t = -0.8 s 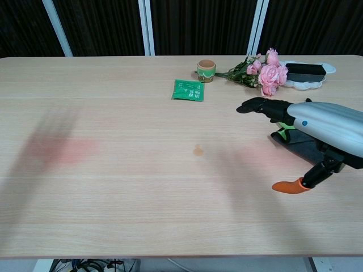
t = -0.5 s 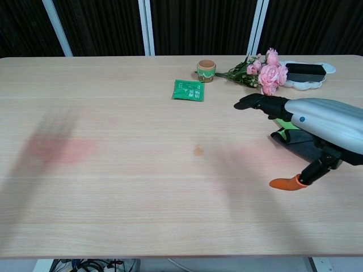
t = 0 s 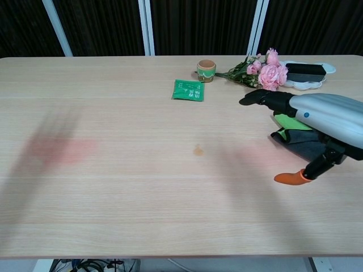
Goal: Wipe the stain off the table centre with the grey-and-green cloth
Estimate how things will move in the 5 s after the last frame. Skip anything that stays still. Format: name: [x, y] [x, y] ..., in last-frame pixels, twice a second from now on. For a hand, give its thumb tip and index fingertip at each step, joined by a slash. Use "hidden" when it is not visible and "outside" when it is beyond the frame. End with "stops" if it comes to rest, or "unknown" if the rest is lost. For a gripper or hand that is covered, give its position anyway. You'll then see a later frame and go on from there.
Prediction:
grey-and-green cloth: [313, 134] [313, 134] [313, 134] [315, 132] [318, 127] [319, 126] [318, 125] [284, 118] [227, 126] [207, 140] [230, 138]
right robot hand: [275, 178]/[239, 103] [294, 166]/[264, 101] [309, 157]/[283, 103] [313, 152]/[293, 102] [317, 146]/[301, 99] [319, 145]/[305, 105] [316, 128]/[307, 112] [283, 112]/[278, 106] [229, 120]/[223, 113] [208, 136]/[201, 130] [231, 135]/[224, 129]

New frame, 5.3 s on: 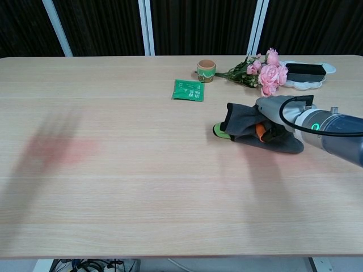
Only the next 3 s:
grey-and-green cloth: [258, 129] [210, 147] [179, 164] [237, 138] [292, 123] [312, 131] [312, 131]
right robot hand: [259, 125]/[252, 119] [206, 146]/[200, 140] [179, 166]/[171, 159] [235, 136]/[227, 130] [305, 117]/[295, 92] [343, 118]/[326, 67] outside

